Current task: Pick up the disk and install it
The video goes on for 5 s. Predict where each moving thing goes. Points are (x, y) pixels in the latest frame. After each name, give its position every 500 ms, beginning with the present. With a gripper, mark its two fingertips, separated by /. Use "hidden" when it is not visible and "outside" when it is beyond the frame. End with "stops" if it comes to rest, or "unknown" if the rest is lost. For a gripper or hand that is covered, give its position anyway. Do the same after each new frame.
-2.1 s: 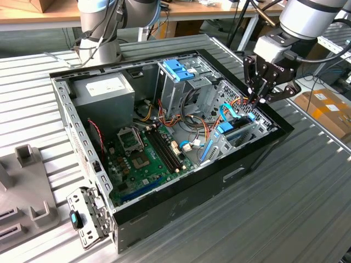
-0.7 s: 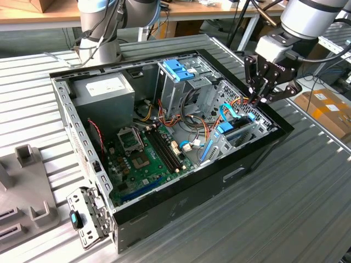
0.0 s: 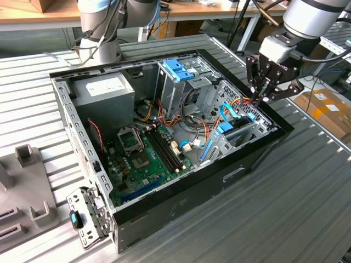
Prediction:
black SATA power connector with colored wires: (252, 104) (253, 104) (254, 103) (255, 103) (257, 102) (259, 102) stops
gripper: (254, 100)/(259, 104) (254, 100)/(259, 103) (255, 99)/(260, 102) (257, 97)/(262, 100) (259, 95)/(265, 99) stops

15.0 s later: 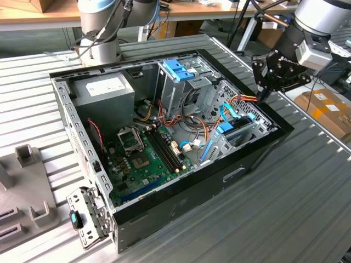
black SATA power connector with colored wires: (258, 100) (252, 103) (249, 104) stops
gripper: (259, 97)/(261, 97) (254, 99)/(256, 99) (251, 100)/(254, 101) (251, 100)/(254, 101) (252, 101)/(254, 102) (252, 101)/(254, 102) stops

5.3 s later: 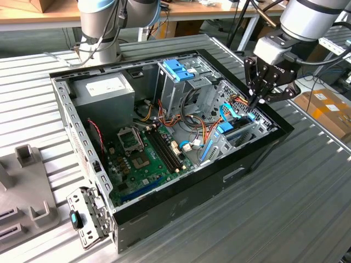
black SATA power connector with colored wires: (248, 106) (248, 108) (247, 108) (245, 110) (244, 111) (244, 111) (242, 111) (241, 113) stops
gripper: (253, 103)/(255, 105) (252, 104)/(254, 106) (251, 105)/(253, 107) (251, 105)/(253, 107) (248, 107)/(250, 109) (247, 106)/(249, 108) (246, 108)/(248, 110) (246, 108)/(248, 110) (245, 109)/(247, 111) stops

